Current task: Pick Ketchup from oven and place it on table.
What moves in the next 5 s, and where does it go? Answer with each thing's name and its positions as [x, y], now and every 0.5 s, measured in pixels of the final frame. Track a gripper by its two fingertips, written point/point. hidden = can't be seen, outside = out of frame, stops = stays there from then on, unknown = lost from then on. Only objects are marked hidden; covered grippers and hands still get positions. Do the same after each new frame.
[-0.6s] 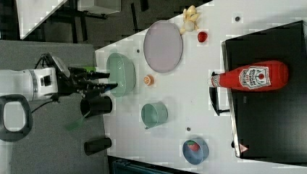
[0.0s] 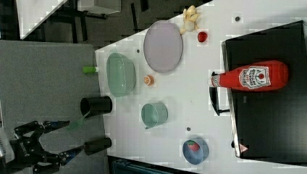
red ketchup bottle: [254, 77] [254, 77] [254, 77] [254, 77] [254, 79] [236, 77] [211, 74] [185, 70] [151, 75] [115, 83] [144, 92]
black robot gripper: [70, 123]/[84, 147] [126, 105]/[139, 134] [182, 87]/[193, 121] [233, 71]/[243, 109] [247, 68]/[254, 100] [233, 63]/[240, 94] [207, 59]/[215, 89] [180, 55]/[190, 85] [148, 63]/[159, 86] [114, 74]/[127, 88] [143, 84]/[154, 98]

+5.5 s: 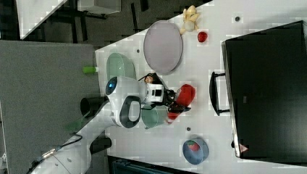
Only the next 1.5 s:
red ketchup bottle: [182, 101] [187, 102] [190, 102] [190, 102]
black robot gripper: [181, 95]/[190, 109] [149, 81]/[160, 96] [115, 68]/[128, 85] [70, 75]/[85, 96]

